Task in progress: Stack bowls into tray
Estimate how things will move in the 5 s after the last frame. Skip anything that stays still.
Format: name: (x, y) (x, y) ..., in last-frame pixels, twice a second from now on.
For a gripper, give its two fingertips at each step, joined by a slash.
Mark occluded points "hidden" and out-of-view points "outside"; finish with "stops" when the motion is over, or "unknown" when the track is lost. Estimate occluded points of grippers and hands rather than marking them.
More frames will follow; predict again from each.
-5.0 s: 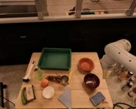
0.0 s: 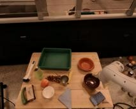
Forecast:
dark maroon bowl: (92, 81) (92, 81) (91, 81) (91, 80) (91, 80) (91, 80) (91, 79) (91, 79) (91, 78) (90, 77) (88, 73)
orange bowl: (86, 64) (86, 64) (86, 64) (86, 64) (86, 64) (86, 64) (86, 64) (86, 64) (86, 64) (86, 64) (86, 62)
robot's right gripper: (105, 87)/(93, 75) (103, 87)/(92, 76) (102, 87)/(91, 76) (102, 87)/(90, 76) (101, 86)/(90, 75) (100, 86)/(89, 75) (100, 85)/(89, 74) (100, 85)/(89, 74) (100, 84)/(89, 74) (98, 83)/(90, 75) (95, 80)/(93, 78)

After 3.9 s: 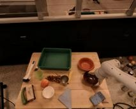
dark maroon bowl: (91, 79) (91, 78) (89, 74) (89, 73) (89, 74) (91, 73) (94, 72) (97, 68) (97, 64) (97, 61) (96, 58)
orange bowl: (86, 64) (86, 64) (86, 62) (86, 61) stops
robot's right gripper: (100, 84)/(89, 74) (99, 84)/(90, 74) (95, 81)/(92, 78) (94, 80)/(93, 79) (94, 80)/(94, 80) (97, 80)/(96, 80) (100, 79)/(100, 78) (104, 73)/(103, 73) (104, 68)/(104, 68) (104, 65)/(103, 64) (102, 63)/(101, 62)

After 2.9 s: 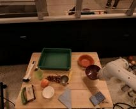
dark maroon bowl: (93, 72) (96, 68) (97, 65) (97, 62) (97, 59) (93, 57) (89, 56) (87, 57) (87, 59) stops
robot's right gripper: (100, 79)/(99, 78) (103, 74)/(103, 74) (104, 69)/(104, 69) (104, 65)/(103, 65) (103, 63)/(102, 63) (98, 60)/(98, 60) (96, 60)/(93, 59) (97, 62)/(88, 58) (98, 63)/(87, 58) (98, 63)/(87, 58) (97, 63)/(87, 59)

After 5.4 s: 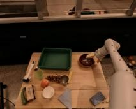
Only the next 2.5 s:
dark maroon bowl: (87, 60) (86, 60) (84, 59) (83, 59) (84, 60) (84, 61)
orange bowl: (86, 61) (85, 61) (84, 60) (84, 60) (84, 62) (84, 63)
robot's right gripper: (97, 63)/(87, 59) (95, 63)/(86, 59) (93, 64)/(84, 60) (90, 65)/(86, 63) (89, 65)/(89, 65) (91, 64)/(90, 64)

